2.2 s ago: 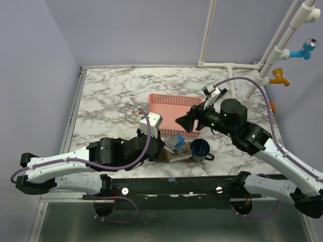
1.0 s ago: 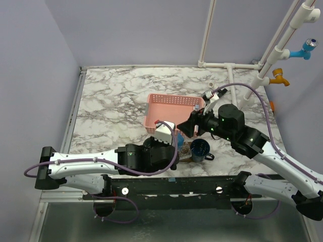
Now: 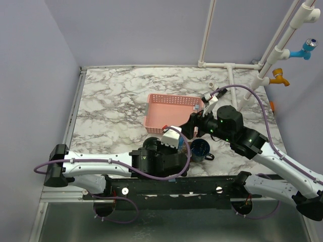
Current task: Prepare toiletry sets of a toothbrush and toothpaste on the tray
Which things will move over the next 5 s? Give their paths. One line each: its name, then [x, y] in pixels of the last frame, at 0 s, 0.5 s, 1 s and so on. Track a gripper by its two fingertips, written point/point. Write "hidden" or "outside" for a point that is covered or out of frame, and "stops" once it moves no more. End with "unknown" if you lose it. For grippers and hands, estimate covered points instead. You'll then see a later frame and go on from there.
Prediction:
white toothbrush: [196, 119] [196, 119] [196, 119] hidden [196, 119] [196, 119] [196, 117] [196, 115] [196, 112] [195, 113] [194, 116]
gray toothbrush: [197, 117] [197, 117] [197, 117] hidden [197, 117] [197, 117] [198, 116] [198, 113] [198, 111] [198, 112] [197, 114]
robot's left gripper: [171, 148]/[173, 149] [171, 152]/[174, 153] [165, 153]/[174, 156] [162, 149]/[176, 154] [154, 140]/[167, 145] [145, 135]/[158, 139] [138, 133]/[151, 136] stops
robot's right gripper: [178, 127]/[188, 121] [178, 128]/[188, 122] [177, 127]/[188, 121] [177, 121]/[189, 117] [182, 116]/[191, 115] [196, 110]/[206, 111] [199, 116]/[208, 117] [201, 118]/[206, 119] [203, 111]/[203, 111] [205, 101]/[205, 101] [204, 114]/[205, 114]

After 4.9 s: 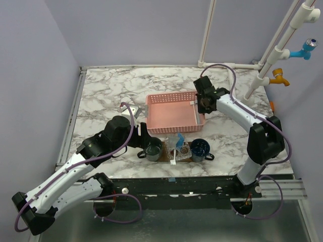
white toothbrush: [195, 114] [194, 117] [194, 117] [194, 117] [195, 118] [193, 118] [190, 118] [189, 112] [186, 98] [175, 96] [163, 106]
robot's left gripper: [139, 134]/[151, 138] [139, 134]/[151, 138] [139, 134]/[151, 138] [139, 134]/[151, 138] [140, 135]/[152, 138] [140, 135]/[152, 138] [140, 135]/[152, 138] [140, 135]/[152, 138] [144, 129]/[156, 133] [153, 128]/[163, 133] [159, 127]/[167, 133]
robot's right gripper: [204, 112]/[204, 112] [201, 112]/[206, 112] [195, 109]/[201, 108] [192, 114]/[198, 113] [189, 114]/[196, 113] [188, 116]/[195, 116] [189, 116]/[189, 116] [188, 108]/[188, 108] [185, 89]/[185, 89] [173, 89]/[173, 89] [155, 104]/[155, 104]

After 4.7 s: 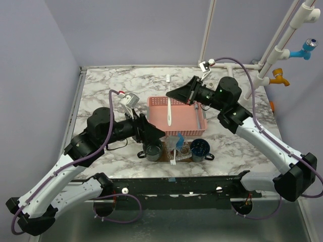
white toothbrush: [169, 100] [157, 111] [159, 113] [161, 116] [161, 125] [161, 138] [160, 151] [157, 163] [156, 166] stops
robot's left gripper: [156, 127]/[165, 133] [161, 130]/[167, 136] [164, 138]/[165, 140] [165, 141]/[165, 142] [162, 148]/[162, 148] [158, 162]/[158, 163] [150, 177]/[150, 177] [145, 187]/[145, 187] stops
robot's right gripper: [167, 94]/[167, 94] [154, 105]/[154, 105] [157, 106]/[157, 106] [161, 110]/[161, 110] [162, 122]/[163, 116] [174, 137]/[175, 120] [181, 149]/[176, 126] [178, 150]/[168, 130] [179, 153]/[166, 137] [178, 155]/[163, 143] [175, 157]/[161, 149]

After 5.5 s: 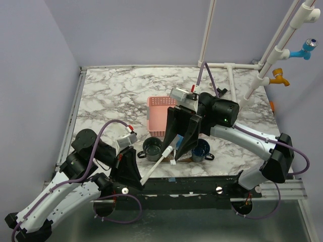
white toothbrush: [156, 165] [157, 164] [157, 162] [156, 163] [160, 159] [171, 153] [182, 148] [187, 146] [187, 144] [189, 148] [187, 147]
robot's left gripper: [145, 187]/[145, 187] [145, 186]/[145, 186] [146, 186]/[146, 186] [151, 180]/[143, 189] [155, 159]/[155, 172] [147, 145]/[157, 154] [141, 140]/[153, 149] [139, 139]/[151, 148] stops
robot's right gripper: [174, 158]/[162, 152] [170, 158]/[162, 152] [159, 159]/[155, 156] [157, 158]/[154, 156] [159, 153]/[157, 150] [171, 144]/[171, 142] [183, 133]/[185, 131] [187, 135]/[188, 134] [186, 132]/[188, 131] [188, 138]/[190, 136] [188, 137]/[190, 136]

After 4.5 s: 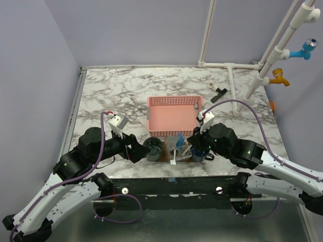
white toothbrush: [189, 148] [187, 147] [187, 147] [187, 147] [184, 149] [180, 152] stops
robot's left gripper: [138, 140]/[150, 149] [138, 140]/[151, 149] [138, 140]/[151, 149] [139, 140]/[152, 148] [139, 139]/[152, 148] [139, 139]/[152, 147] [137, 138]/[151, 145] [131, 124]/[147, 131] [119, 109]/[137, 111] [111, 108]/[129, 107] [110, 111]/[128, 110]
robot's right gripper: [188, 138]/[190, 136] [188, 137]/[190, 136] [188, 137]/[190, 136] [188, 136]/[190, 135] [189, 135]/[193, 133] [189, 136]/[194, 134] [192, 134]/[200, 130] [188, 123]/[201, 119] [203, 97]/[217, 96] [208, 94]/[226, 96] [210, 99]/[227, 102]

